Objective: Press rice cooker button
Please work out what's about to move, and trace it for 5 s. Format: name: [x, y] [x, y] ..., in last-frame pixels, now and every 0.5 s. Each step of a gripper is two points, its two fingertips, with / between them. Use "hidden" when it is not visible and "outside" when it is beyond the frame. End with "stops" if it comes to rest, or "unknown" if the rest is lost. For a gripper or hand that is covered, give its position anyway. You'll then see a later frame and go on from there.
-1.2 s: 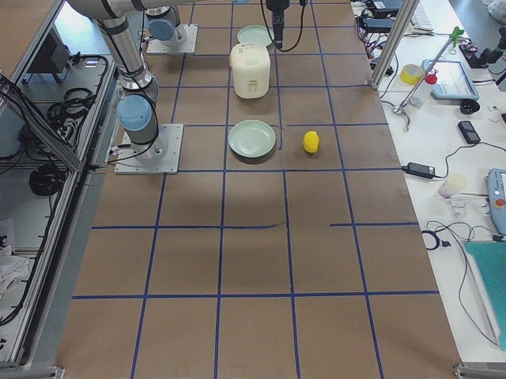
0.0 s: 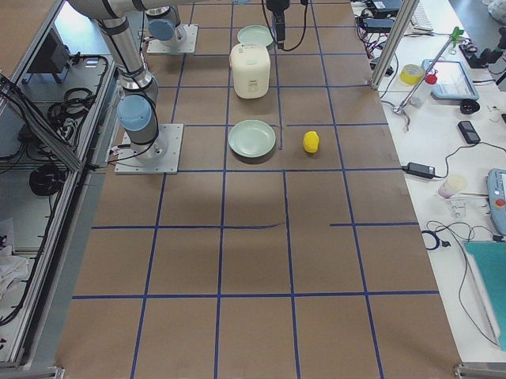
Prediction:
cream rice cooker lid: [250, 54] [250, 54] [250, 54] [250, 54] [250, 54] [250, 54] [249, 44] [248, 35] [247, 29] stops
black robot gripper: [281, 48]/[281, 47] [273, 51]/[273, 50] [265, 54]/[265, 53] [257, 57]/[257, 56] [255, 60]/[255, 58] [253, 62]/[253, 61] [258, 55]/[258, 53] [263, 47]/[263, 45] [277, 47]/[277, 45] [284, 48]/[284, 47] [285, 50]/[285, 48]

